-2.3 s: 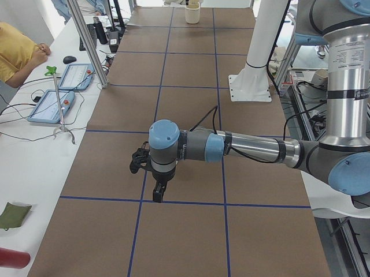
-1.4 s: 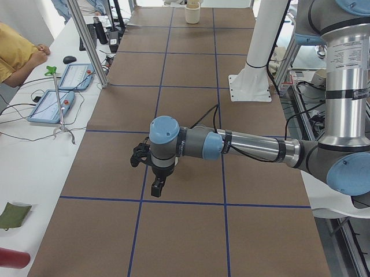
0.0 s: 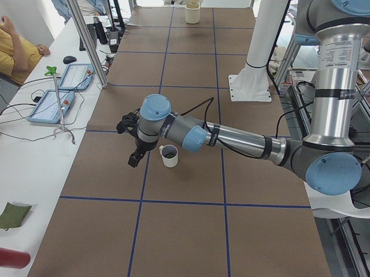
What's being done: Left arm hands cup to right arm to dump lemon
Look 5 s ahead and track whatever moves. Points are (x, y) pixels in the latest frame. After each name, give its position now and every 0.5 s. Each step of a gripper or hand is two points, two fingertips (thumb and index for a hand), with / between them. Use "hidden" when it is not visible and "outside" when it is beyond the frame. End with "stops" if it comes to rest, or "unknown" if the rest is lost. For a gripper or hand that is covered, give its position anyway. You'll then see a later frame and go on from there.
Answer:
white mug: (169, 156) (169, 156) (169, 156) (169, 156) (169, 156) (169, 155) (167, 149) (164, 143) (160, 133) (148, 108) (148, 91)
human hand on the left: (1, 24)/(3, 17) (1, 24)/(3, 17) (1, 24)/(3, 17) (1, 24)/(2, 17) (6, 28)/(11, 24) (42, 51)/(46, 56) (43, 52)/(47, 56) (43, 52)/(48, 56) (44, 52)/(49, 56) (46, 52)/(51, 56) (47, 53)/(52, 57)
robot's left gripper: (135, 164)/(148, 149) (151, 157)/(158, 141) (161, 157)/(164, 142) (164, 163)/(167, 148) (166, 165)/(170, 150) (166, 166)/(170, 154) (167, 160)/(168, 159) (167, 155)/(167, 154) (157, 139)/(157, 138) (147, 113)/(147, 112) (144, 84)/(143, 84)
robot's right gripper: (173, 5)/outside (170, 18)/(167, 13) (169, 22)/(166, 17) (169, 23)/(166, 17) (169, 23)/(166, 17) (169, 23)/(166, 17) (169, 23)/(166, 17) (168, 22)/(164, 17) (163, 25)/(157, 20) (158, 34)/(151, 28) (156, 44)/(149, 36)

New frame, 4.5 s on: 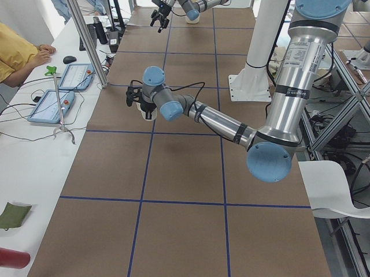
white mug: (148, 110) (148, 93) (148, 76) (148, 61) (150, 59) (151, 57) (152, 56) (153, 55) (155, 53) (156, 52) (157, 52)
robot's left gripper: (148, 115)/(148, 115) (143, 86)/(143, 85) (146, 74)/(146, 73) (152, 66)/(151, 66) (153, 65)/(153, 64) (156, 64)/(156, 63) (158, 62)/(158, 61) (159, 61)/(159, 61) (160, 61)/(160, 60) (162, 59)/(161, 59) (162, 59)/(162, 59)
robot's right gripper: (159, 33)/(152, 27) (156, 44)/(149, 35) (157, 54)/(150, 45) (159, 61)/(151, 51) stops

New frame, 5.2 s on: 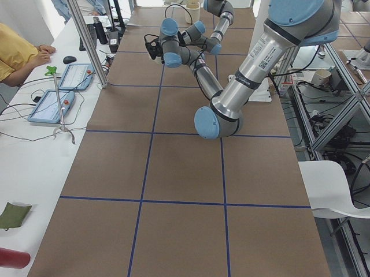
white mug: (158, 51) (158, 51) (158, 51) (157, 44) (160, 30) (166, 18) (177, 11) (184, 7) (188, 5) (191, 4) (192, 3)
human hand on the left: (46, 53)/(50, 57) (47, 53)/(51, 57) (47, 54)/(51, 58) (44, 52)/(48, 55) (19, 33)/(22, 31) (3, 23)/(6, 18) (1, 26)/(3, 22) (0, 27)/(2, 23) stops
robot's left gripper: (162, 59)/(162, 58) (164, 63)/(161, 54) (157, 75)/(153, 60) (148, 103)/(150, 88) (135, 128)/(143, 114) (133, 148)/(144, 134) (137, 154)/(148, 140) (137, 154)/(148, 139) (137, 152)/(148, 137) stops
robot's right gripper: (161, 63)/(154, 53) (162, 63)/(155, 54) (162, 62)/(156, 54) (158, 54)/(154, 47) (159, 39)/(155, 32) (169, 27)/(167, 22) (181, 19)/(178, 15) (188, 13)/(185, 11) (192, 8)/(190, 9) (195, 3)/(194, 8) outside/(195, 6)

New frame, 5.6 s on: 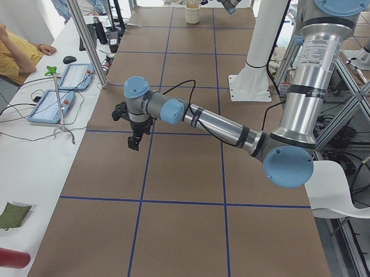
white mug: (193, 1) (193, 1) (193, 1) (193, 1) (193, 1) (193, 1) (193, 1) (193, 1) (192, 1) (186, 2) (173, 6)
robot's right gripper: outside/(196, 3) outside outside outside outside outside outside outside/(193, 3) (196, 3)/(194, 5) (191, 3)/(187, 1) outside

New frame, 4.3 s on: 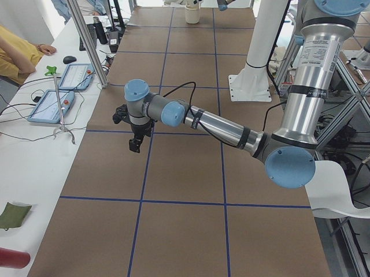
white mug: (191, 1) (178, 5) (165, 8) (153, 12) (150, 25) (147, 37) (145, 47) (147, 50) (149, 52) stops
robot's left gripper: (138, 152)/(148, 137) (138, 151)/(148, 136) (138, 146)/(147, 131) (140, 125)/(145, 109) (146, 99)/(147, 83) (148, 81)/(149, 66) (152, 70)/(151, 56) (156, 63)/(153, 50) (155, 62)/(153, 50) (155, 59)/(153, 54) (155, 59)/(153, 55)
robot's right gripper: (194, 4)/(191, 3) outside (165, 4)/(161, 1) (156, 21)/(152, 17) (152, 42)/(148, 35) (149, 54)/(145, 45) (149, 61)/(145, 51) (151, 62)/(147, 53) stops

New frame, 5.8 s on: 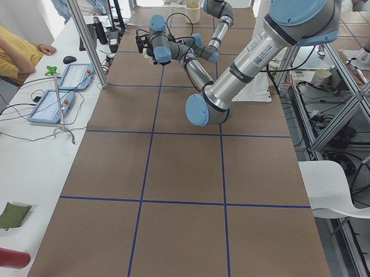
white mug: (151, 54) (151, 54) (151, 54) (151, 54) (151, 55) (151, 55) (150, 56) (150, 57) (149, 61) (147, 67) (145, 72)
robot's left gripper: (154, 60)/(153, 56) (154, 60)/(153, 56) (154, 60)/(153, 57) (154, 60)/(153, 59) (154, 60)/(153, 60) (153, 60)/(153, 60) (153, 61)/(153, 60) (152, 62)/(152, 62) (151, 64)/(151, 64) (148, 70)/(148, 69) (145, 78)/(145, 77)
robot's right gripper: (153, 63)/(150, 53) (153, 63)/(150, 53) (154, 64)/(150, 53) (154, 64)/(150, 53) (154, 63)/(151, 51) (159, 64)/(155, 52) (168, 63)/(164, 51) (166, 56)/(162, 44) (155, 52)/(151, 41) (150, 48)/(147, 38) (148, 44)/(146, 35)

